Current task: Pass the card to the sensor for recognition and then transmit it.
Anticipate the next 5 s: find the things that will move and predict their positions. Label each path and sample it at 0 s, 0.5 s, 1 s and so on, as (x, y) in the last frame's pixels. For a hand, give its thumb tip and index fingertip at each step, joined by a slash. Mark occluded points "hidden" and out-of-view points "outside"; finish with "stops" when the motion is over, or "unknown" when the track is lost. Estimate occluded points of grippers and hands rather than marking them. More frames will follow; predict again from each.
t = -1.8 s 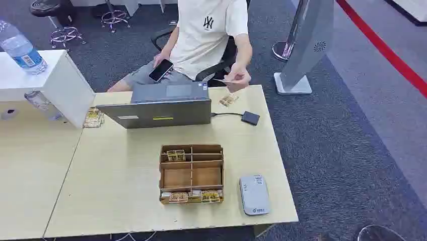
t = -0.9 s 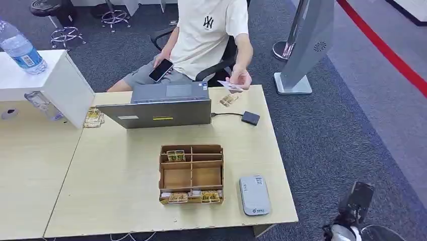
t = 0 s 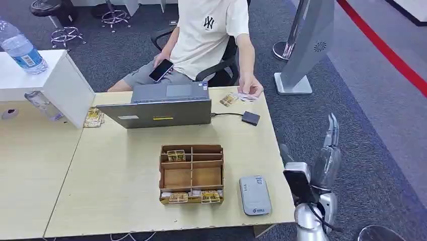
white card: (246, 97) (247, 111) hidden hidden hidden hidden hidden (234, 130) (241, 136) (249, 152) (261, 167)
gold patterned card: (229, 100) (229, 100) hidden hidden (229, 100) (229, 100) (229, 100) (229, 100) (229, 95) (228, 91) (228, 91)
robot hand: (282, 144)/(331, 114) (240, 132)/(260, 93) (206, 126)/(202, 85) (206, 128)/(202, 101) (206, 130)/(202, 118) (208, 130)/(204, 125) (216, 130)/(213, 124) (228, 129)/(226, 123) (235, 134)/(233, 129) (244, 150)/(241, 144) (258, 165)/(254, 159)
seated person's right-side hand: (245, 93)/(240, 93) (246, 104)/(240, 101) (237, 98)/(232, 97) (231, 108)/(230, 110) (225, 119)/(228, 123) (224, 123)/(228, 128) (227, 111)/(230, 116) (228, 87)/(232, 94) (225, 83)/(230, 91) (226, 86)/(230, 89) (226, 87)/(230, 91)

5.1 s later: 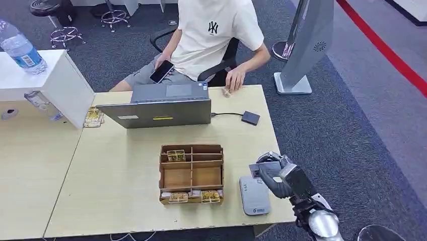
white card: (264, 169) (270, 176) (268, 183) (263, 190) (259, 193) hidden hidden hidden (262, 189) stops
gold patterned card: (228, 91) (151, 41) (143, 35) (175, 62) (204, 115) (206, 154) (207, 154) hidden hidden hidden hidden
robot hand: (261, 167)/(258, 162) (266, 174)/(262, 169) (264, 181)/(261, 176) (258, 187)/(255, 182) (253, 192)/(249, 187) (252, 194)/(248, 188) (253, 193)/(250, 188) (254, 192)/(250, 186) (254, 191)/(251, 185) (255, 190)/(252, 185) (256, 187)/(254, 182)
seated person's right-side hand: (226, 87)/(230, 92) (157, 42)/(147, 27) (144, 34)/(138, 32) (175, 65)/(175, 62) (208, 107)/(206, 113) (208, 146)/(207, 153) (211, 148)/(209, 155) (212, 156)/(211, 168) (216, 104)/(219, 109) (212, 72)/(216, 80) (206, 65)/(210, 77)
seated person's left-side hand: (161, 63)/(155, 69) (161, 62)/(155, 68) (160, 62)/(154, 68) (161, 64)/(155, 70) (161, 69)/(151, 76) (158, 75)/(149, 83) (157, 77)/(148, 84) (157, 77)/(149, 84) (161, 73)/(152, 80) (161, 69)/(155, 76) (162, 66)/(158, 73)
standing person's hand with red bracelet: outside (338, 150)/(332, 156) (328, 154)/(324, 162) outside outside outside (362, 113)/(353, 118) (394, 146)/(386, 153) (378, 126)/(371, 132) (380, 128)/(371, 133) (384, 134)/(376, 139)

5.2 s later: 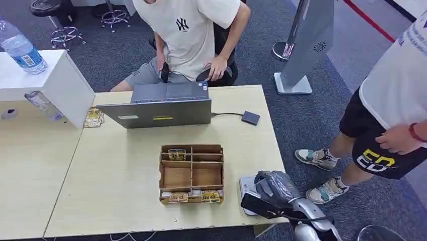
white card: (263, 186) (271, 172) (260, 145) (244, 123) hidden hidden (177, 51) (183, 66) (202, 82) (222, 92) (221, 92)
robot hand: (258, 185)/(255, 180) (265, 170)/(263, 164) (253, 144)/(251, 139) (222, 111)/(220, 105) (205, 85)/(202, 78) (207, 80)/(206, 69) (211, 92)/(205, 65) (210, 125)/(207, 88) (210, 155)/(211, 130) (212, 174)/(215, 166) (213, 177)/(213, 164)
seated person's right-side hand: (205, 65)/(209, 78) (205, 65)/(209, 77) (207, 66)/(211, 76) (207, 60)/(212, 66) (205, 62)/(210, 64) (215, 68)/(220, 71) (196, 54)/(201, 57) (184, 58)/(188, 62) (201, 74)/(205, 79) (222, 85)/(226, 89) (222, 87)/(228, 88)
seated person's left-side hand: (163, 65)/(159, 73) (163, 65)/(157, 72) (163, 64)/(159, 72) (170, 63)/(166, 70) (176, 60)/(171, 68) (173, 60)/(168, 68) (160, 64)/(155, 71) (154, 63)/(148, 71) (157, 63)/(151, 71) (162, 65)/(156, 73) (164, 65)/(157, 73)
standing person's hand with red bracelet: (384, 134)/(376, 139) (378, 110)/(370, 113) outside outside outside outside outside outside outside outside outside
standing person's bare-wristed hand: outside outside outside (383, 84)/(373, 89) (386, 104)/(378, 108) (383, 106)/(375, 110) (371, 100)/(363, 104) (359, 95)/(352, 100) (354, 96)/(347, 100) (349, 99)/(342, 102) (327, 109)/(319, 112)

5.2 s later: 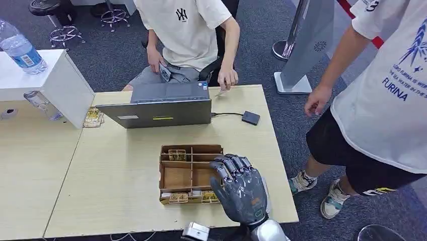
white card: (221, 93) (228, 100) stops
gold patterned card: hidden hidden hidden hidden hidden hidden hidden hidden (216, 163) (219, 159) (220, 149)
robot hand: (213, 178)/(212, 164) (211, 182)/(212, 166) (207, 179)/(208, 165) (204, 177)/(204, 163) (204, 175)/(204, 161) (205, 172)/(207, 158) (207, 170)/(209, 156) (209, 169)/(210, 157) (213, 165)/(213, 157) (217, 161)/(219, 153) (222, 152)/(224, 146)
seated person's right-side hand: (222, 88)/(228, 88) (231, 95)/(236, 100) (227, 97)/(233, 101) (224, 98)/(230, 101) (223, 97)/(227, 100) (222, 97)/(227, 100) (222, 97)/(226, 100) (221, 96)/(226, 101) (221, 96)/(225, 100) (219, 92)/(225, 98) (215, 83)/(224, 89)
seated person's left-side hand: (165, 65)/(157, 73) (164, 63)/(157, 71) (161, 60)/(154, 67) (159, 57)/(153, 64) (159, 58)/(153, 65) (163, 63)/(155, 70) stops
standing person's bare-wristed hand: (318, 113)/(310, 116) (339, 122)/(331, 128) (372, 157)/(363, 157) (396, 181)/(386, 177) (402, 184)/(390, 180) outside outside outside outside outside outside

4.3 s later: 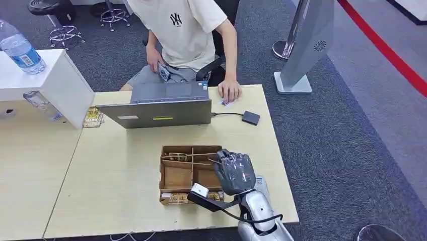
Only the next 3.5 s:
gold patterned card: (219, 162) (220, 153) (221, 144) (211, 135) (199, 118) (203, 96) (216, 73) (227, 81)
robot hand: (216, 164)/(217, 156) (220, 156)/(222, 149) (224, 147)/(227, 142) (216, 139)/(218, 134) (200, 121)/(204, 116) (200, 102)/(205, 91) (206, 102)/(220, 69) (225, 110)/(236, 81)
seated person's right-side hand: (221, 96)/(225, 101) (217, 87)/(224, 93) (213, 78)/(223, 84) (205, 85)/(218, 96) (197, 104)/(195, 117) (202, 92)/(197, 97) (221, 68)/(220, 75) (225, 79)/(231, 82)
seated person's left-side hand: (163, 64)/(156, 72) (163, 64)/(156, 72) (162, 64)/(156, 72) (162, 64)/(155, 72) (162, 65)/(155, 73) (161, 65)/(155, 73) (161, 65)/(155, 73) (145, 73)/(135, 78)

